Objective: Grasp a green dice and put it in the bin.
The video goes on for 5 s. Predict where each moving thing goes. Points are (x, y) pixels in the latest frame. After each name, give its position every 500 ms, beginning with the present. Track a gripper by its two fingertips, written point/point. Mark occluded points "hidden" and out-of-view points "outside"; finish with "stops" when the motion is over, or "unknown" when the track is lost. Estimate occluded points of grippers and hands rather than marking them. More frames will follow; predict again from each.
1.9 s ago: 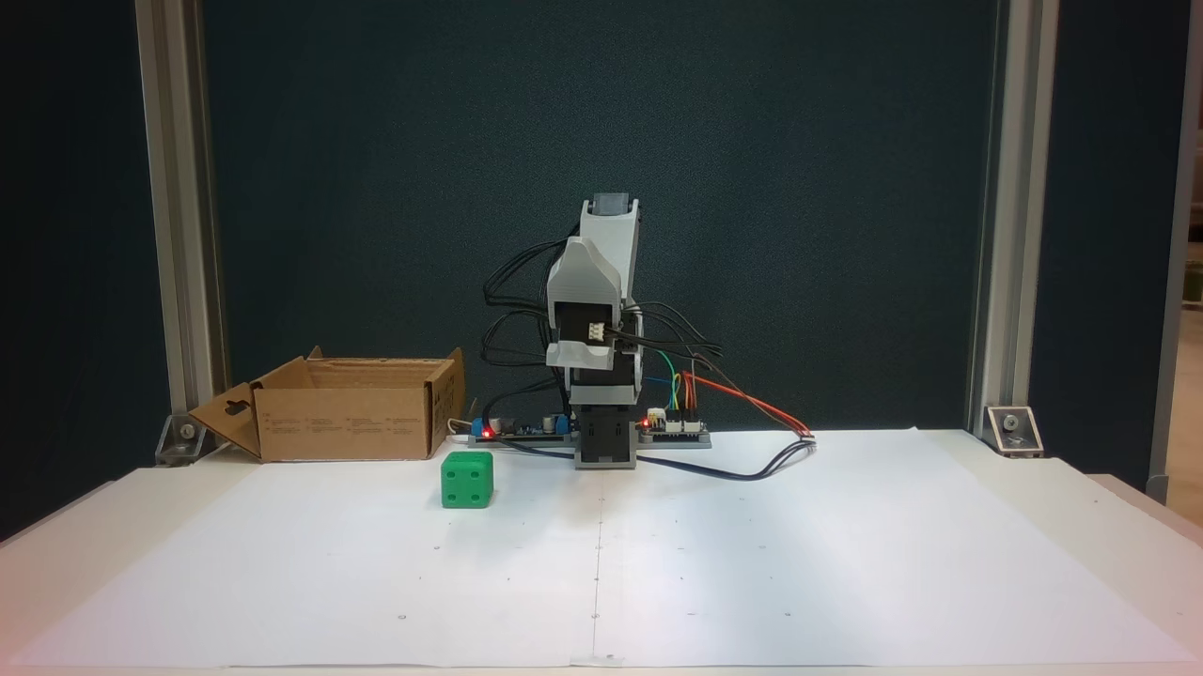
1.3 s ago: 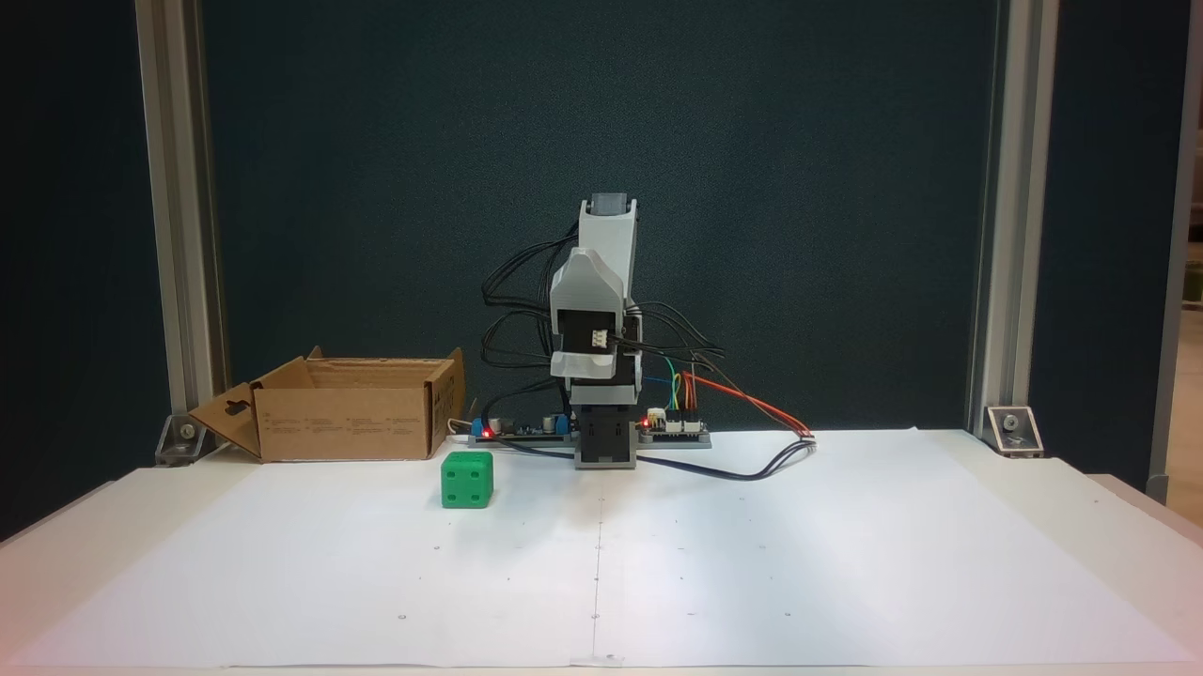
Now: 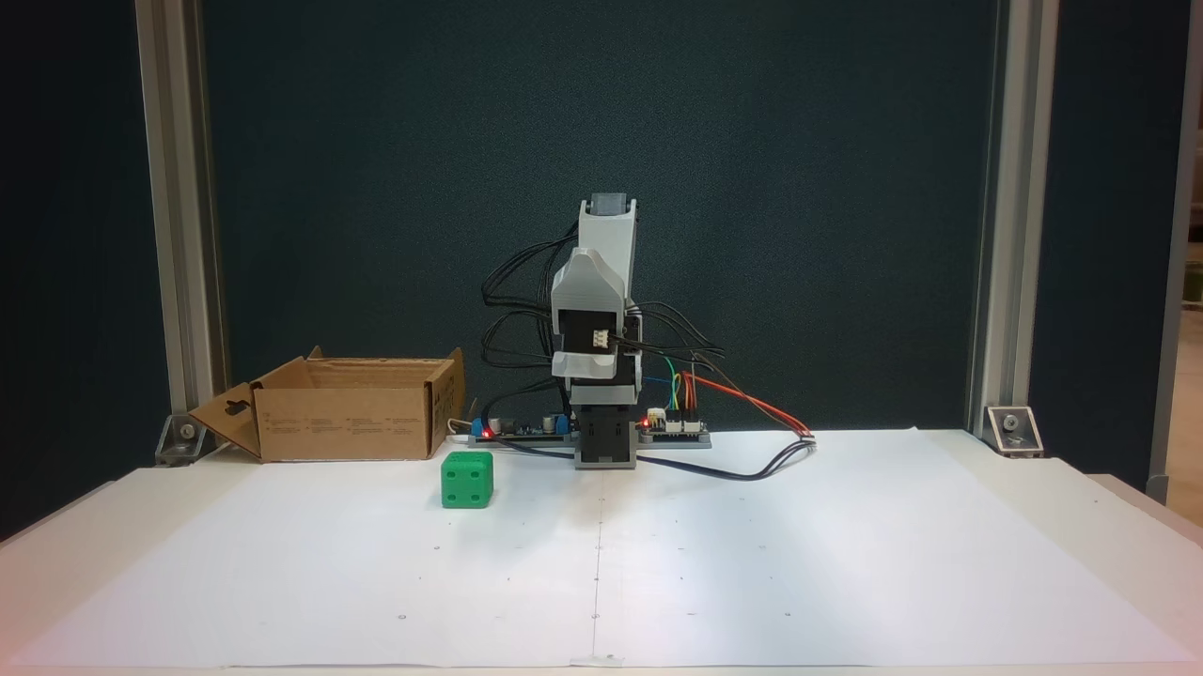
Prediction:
grey robot gripper: (581, 252)/(579, 361) (581, 252)/(579, 361) (581, 327)/(580, 437) (579, 379)/(580, 463) (564, 369)/(576, 412) (497, 356)/(544, 361) (467, 349)/(509, 348) (467, 368)/(488, 365) (482, 403)/(498, 394) (478, 426)/(496, 414) (460, 437)/(481, 427)

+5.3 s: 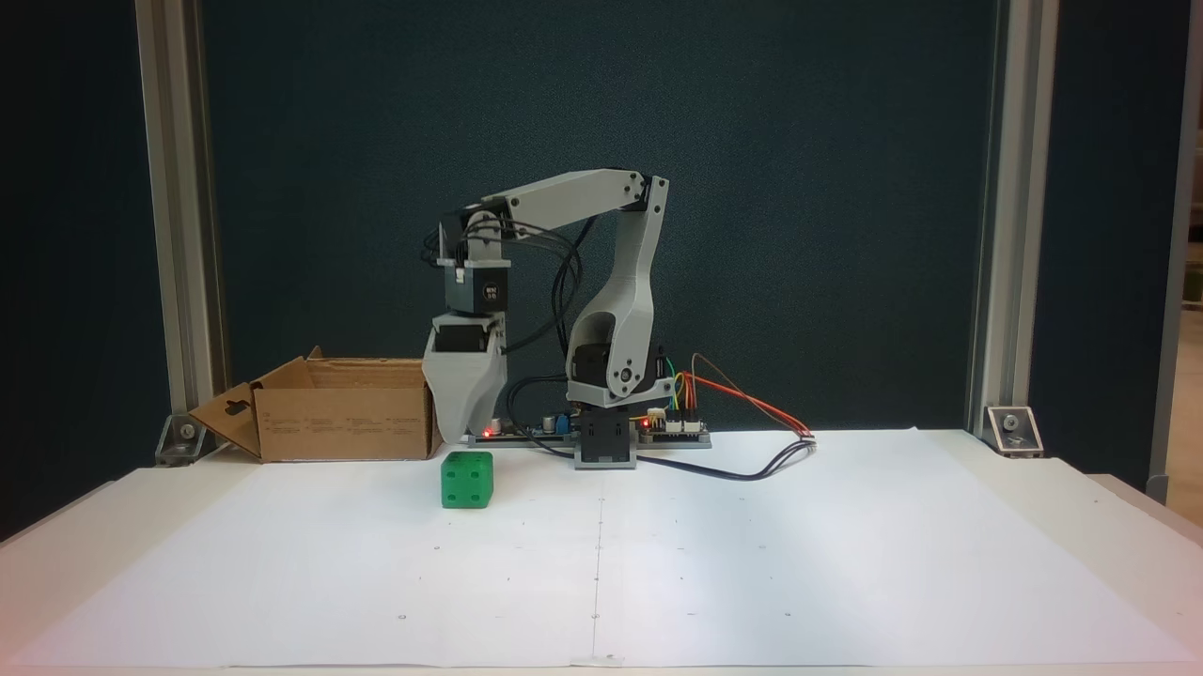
green dice: (466, 479) (466, 479) (466, 479) (466, 479) (466, 479) (461, 443) (449, 353) (404, 270) (367, 317) (346, 364) hidden
grey robot gripper: (451, 443)/(474, 436) (461, 465)/(479, 453) (458, 484)/(478, 469) (454, 494)/(475, 477) (453, 498)/(474, 481) (446, 461)/(471, 444) (427, 368)/(466, 351) (373, 271)/(432, 281) (337, 316)/(396, 322) (291, 354)/(363, 365) (290, 262)/(376, 318)

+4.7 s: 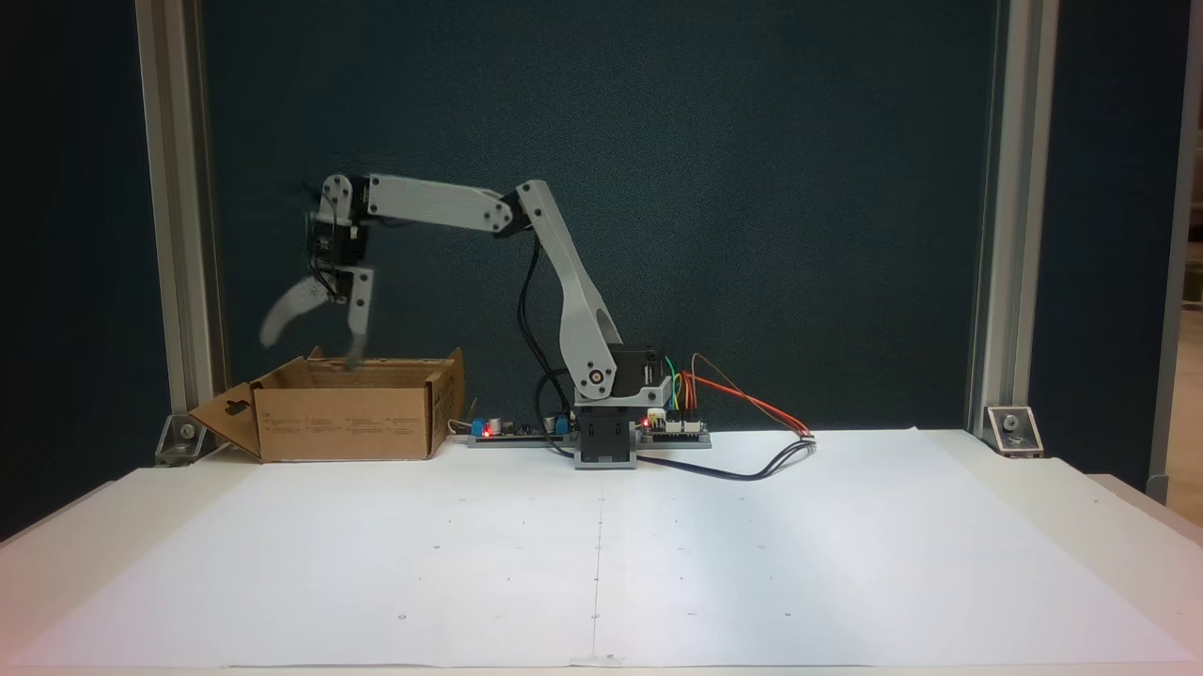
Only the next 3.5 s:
grey robot gripper: (265, 344)/(352, 366) (306, 208)/(393, 285) (551, 394)/(578, 442) (554, 382)/(580, 464) (560, 327)/(578, 434) (571, 253)/(583, 357) (576, 211)/(586, 316) (575, 216)/(586, 323)

